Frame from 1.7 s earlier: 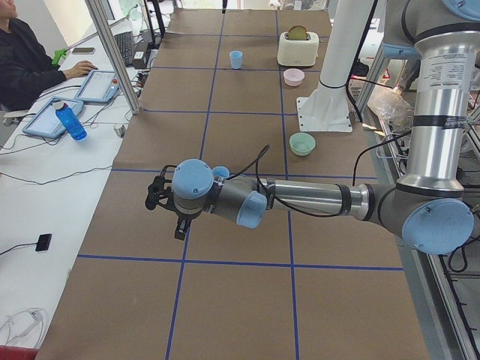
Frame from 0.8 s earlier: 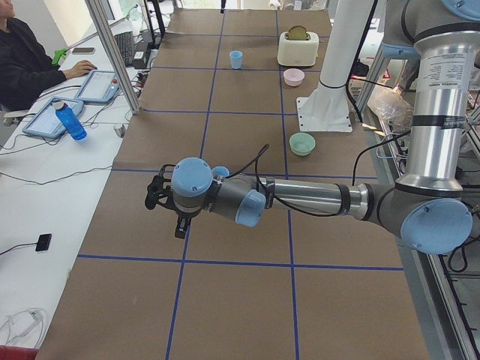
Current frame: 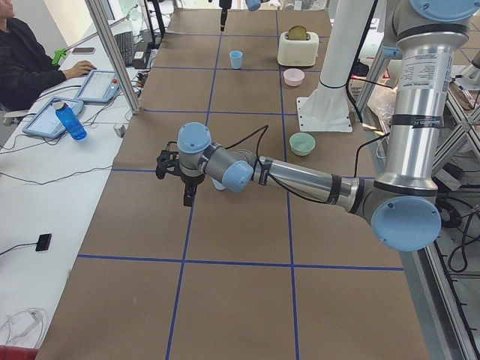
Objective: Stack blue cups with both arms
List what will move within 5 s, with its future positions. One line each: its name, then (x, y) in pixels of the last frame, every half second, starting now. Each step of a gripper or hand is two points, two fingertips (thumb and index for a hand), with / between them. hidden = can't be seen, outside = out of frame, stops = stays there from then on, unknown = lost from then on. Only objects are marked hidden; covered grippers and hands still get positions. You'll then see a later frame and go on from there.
person's hand: (89, 73)/(97, 68) (86, 73)/(93, 67) (71, 63)/(77, 56) (30, 32)/(35, 24) (15, 20)/(20, 13) (15, 20)/(20, 13) (14, 20)/(20, 13) (50, 42)/(53, 35) (81, 65)/(86, 59) (88, 73)/(97, 68) (89, 73)/(97, 68)
robot's left gripper: (191, 201)/(196, 178) (199, 196)/(203, 176) (208, 193)/(212, 173) (215, 189)/(218, 170) (218, 189)/(221, 171) (218, 190)/(221, 172) (218, 190)/(221, 172) (218, 191)/(221, 174) (218, 188)/(220, 177) (218, 184)/(218, 180) (218, 180)/(218, 180)
robot's right gripper: (223, 33)/(224, 27) (229, 40)/(229, 35) (231, 45)/(231, 39) (232, 45)/(232, 39) (232, 46)/(232, 40) (234, 49)/(233, 43) (237, 53)/(236, 46) stops

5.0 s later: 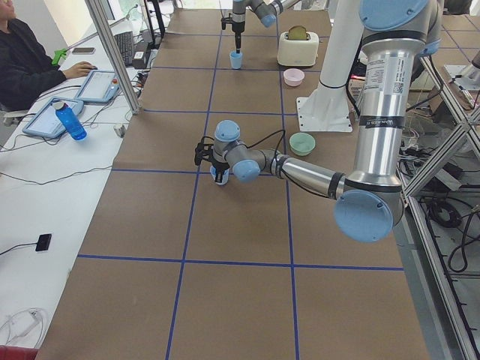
light blue cup: (220, 174) (221, 169) (222, 163) (223, 149) (223, 135) (224, 121) (228, 114) (232, 106) (235, 103) stops
light blue cup: (236, 60) (236, 60) (236, 60) (232, 61) (228, 61) (224, 61) stops
robot's left gripper: (218, 180)/(218, 179) (220, 171)/(221, 171) (221, 169)/(221, 169) (220, 166)/(220, 165) (216, 151)/(216, 151) (224, 125)/(224, 124) (235, 109)/(235, 109) (234, 105)/(234, 105) (236, 106)/(236, 106) stops
robot's right gripper: (238, 54)/(237, 47) (238, 55)/(237, 48) (238, 56)/(237, 49) (235, 56)/(235, 54) (232, 57)/(232, 57) (225, 58)/(226, 58) (223, 56)/(223, 55) (223, 58)/(224, 58) stops

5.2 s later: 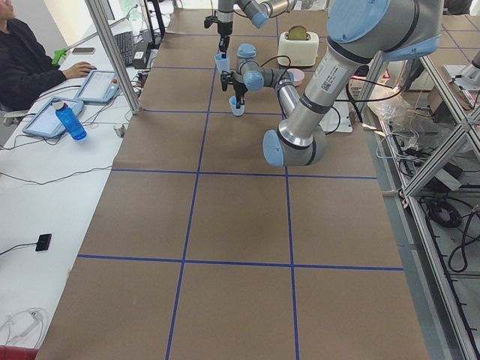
light blue cup: (223, 64) (223, 64) (223, 65) (223, 66) (226, 72) (229, 80) (233, 87) (237, 90) stops
robot's left gripper: (237, 108)/(237, 108) (238, 108)/(237, 108) (239, 109)/(238, 102) (235, 106)/(235, 93) (222, 122)/(224, 106) (208, 153)/(214, 136) (203, 167)/(210, 149) stops
robot's right gripper: (224, 59)/(224, 59) (224, 59)/(224, 59) (224, 59)/(224, 59) (225, 61)/(225, 60) (229, 71)/(229, 71) (230, 76)/(230, 76) (235, 83)/(236, 83) (239, 86)/(239, 86) stops

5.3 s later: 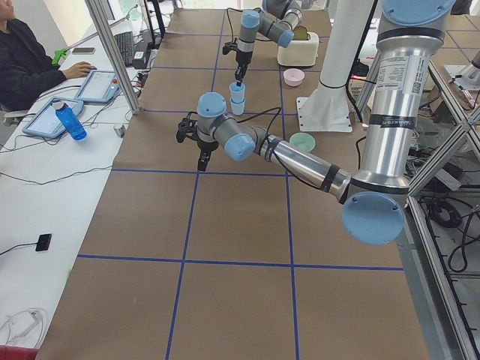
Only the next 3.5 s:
light blue cup: (238, 92) (238, 96) (238, 100) stops
robot's left gripper: (203, 169)/(209, 150) (203, 169)/(209, 150) (198, 173)/(205, 153) (190, 190)/(199, 169) (191, 206)/(201, 184) (194, 219)/(204, 196) (196, 227)/(205, 203) (197, 228)/(206, 204)
robot's right gripper: (239, 87)/(239, 86) (235, 87)/(239, 81) (223, 74)/(226, 66) (214, 53)/(215, 44) (214, 29)/(213, 21) (222, 10)/(220, 3) (227, 7)/(226, 1) (227, 7)/(226, 0)

